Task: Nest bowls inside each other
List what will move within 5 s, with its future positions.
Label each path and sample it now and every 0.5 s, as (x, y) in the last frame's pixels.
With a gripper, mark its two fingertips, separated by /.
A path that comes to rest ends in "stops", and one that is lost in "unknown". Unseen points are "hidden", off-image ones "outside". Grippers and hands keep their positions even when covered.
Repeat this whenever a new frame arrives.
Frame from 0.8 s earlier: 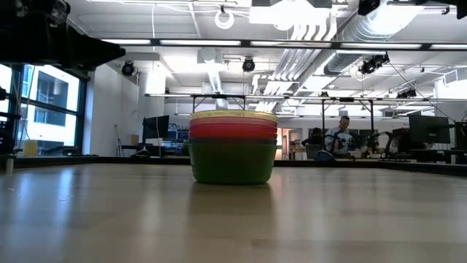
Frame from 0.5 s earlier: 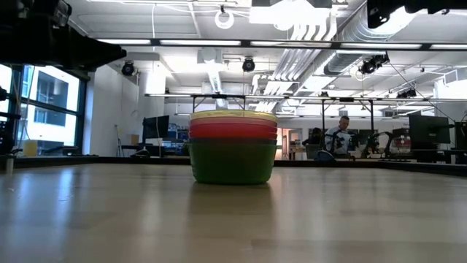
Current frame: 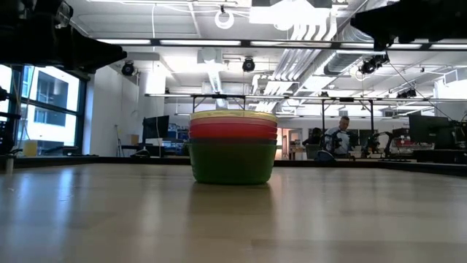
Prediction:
robot's left gripper: (127, 55)/(123, 51) (127, 56)/(124, 53) (128, 60)/(124, 57) (128, 59)/(124, 54) (125, 64)/(116, 58) (125, 65)/(116, 59) (125, 78)/(115, 72) (126, 79)/(117, 72) (127, 68)/(117, 59) (125, 56)/(114, 47) (127, 56)/(116, 46)
robot's right gripper: (353, 17)/(349, 21) (354, 35)/(351, 38) (355, 59)/(352, 61) (355, 61)/(352, 63) (360, 49)/(355, 53) (364, 77)/(359, 80) (372, 98)/(367, 101) (385, 44)/(385, 45) (390, 49)/(390, 49) (381, 55)/(381, 55) (370, 64)/(370, 64)

